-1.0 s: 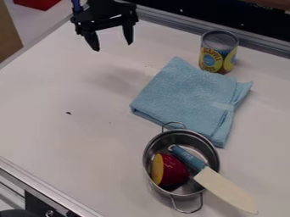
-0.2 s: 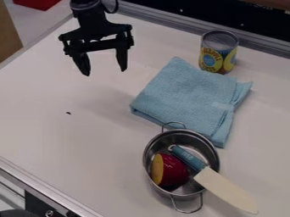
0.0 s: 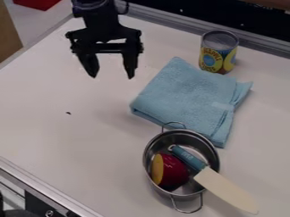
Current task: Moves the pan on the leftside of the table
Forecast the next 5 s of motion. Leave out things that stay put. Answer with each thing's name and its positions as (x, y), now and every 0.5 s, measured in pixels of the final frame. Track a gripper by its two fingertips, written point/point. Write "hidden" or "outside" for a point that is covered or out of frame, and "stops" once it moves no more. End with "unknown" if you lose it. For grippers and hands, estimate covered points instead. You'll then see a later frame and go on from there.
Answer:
steel pan: (181, 165) (181, 165) (181, 165) (181, 165) (181, 165) (181, 164) (180, 162) (170, 147) (142, 96) (116, 60) (100, 48)
toy knife with blue handle: (214, 181) (214, 181) (214, 181) (214, 181) (214, 181) (214, 179) (213, 175) (202, 155) (170, 96) (140, 54) (121, 37)
red toy fruit half: (169, 170) (169, 170) (169, 170) (169, 171) (169, 174) (167, 171) (166, 170) (159, 153) (132, 102) (109, 66) (95, 54)
black robot gripper: (94, 77)/(130, 78) (99, 106)/(136, 111) (111, 126)/(148, 133) (124, 142)/(160, 152) (127, 147)/(162, 157) (134, 150)/(157, 158) (144, 157)/(150, 159) (135, 144)/(140, 146) (110, 102)/(115, 102) (88, 72)/(93, 70) (75, 67)/(80, 61)

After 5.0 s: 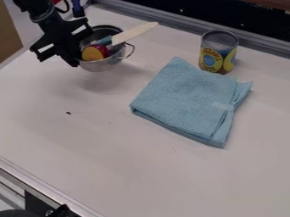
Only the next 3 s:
steel pan: (100, 48) (96, 57) (102, 64) (100, 66) stops
toy knife with blue handle: (121, 37) (113, 45) (119, 53) (118, 57) stops
red toy fruit half: (95, 54) (93, 63) (100, 70) (100, 72) (100, 72) (100, 72) hidden
black robot gripper: (75, 67)/(80, 61) (74, 77)/(79, 69) (81, 83)/(86, 76) (71, 81)/(86, 70) (57, 64)/(87, 47) (74, 79)/(109, 69) (101, 106)/(142, 104)

